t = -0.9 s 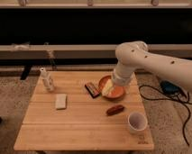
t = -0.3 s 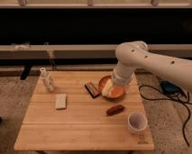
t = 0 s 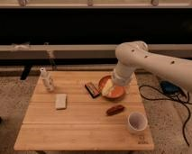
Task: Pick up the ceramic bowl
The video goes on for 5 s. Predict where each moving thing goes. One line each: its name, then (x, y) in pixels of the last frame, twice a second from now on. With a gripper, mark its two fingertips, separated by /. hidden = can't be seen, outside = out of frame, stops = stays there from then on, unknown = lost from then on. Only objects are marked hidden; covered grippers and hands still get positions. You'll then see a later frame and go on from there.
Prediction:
robot's right gripper: (104, 94)/(124, 91) (104, 94)/(124, 91) (104, 94)/(124, 91) (104, 94)/(124, 91) (104, 94)/(124, 91) (104, 94)/(124, 91) (104, 94)/(124, 91) (104, 94)/(125, 91) (106, 87)/(126, 84) (111, 77)/(129, 75) (112, 82)/(129, 80)

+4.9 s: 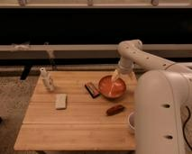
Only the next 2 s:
robot's right gripper: (112, 81)/(129, 79) (114, 84)/(130, 82) (114, 86)/(131, 85) (117, 88)/(128, 88) (121, 89)/(123, 89)

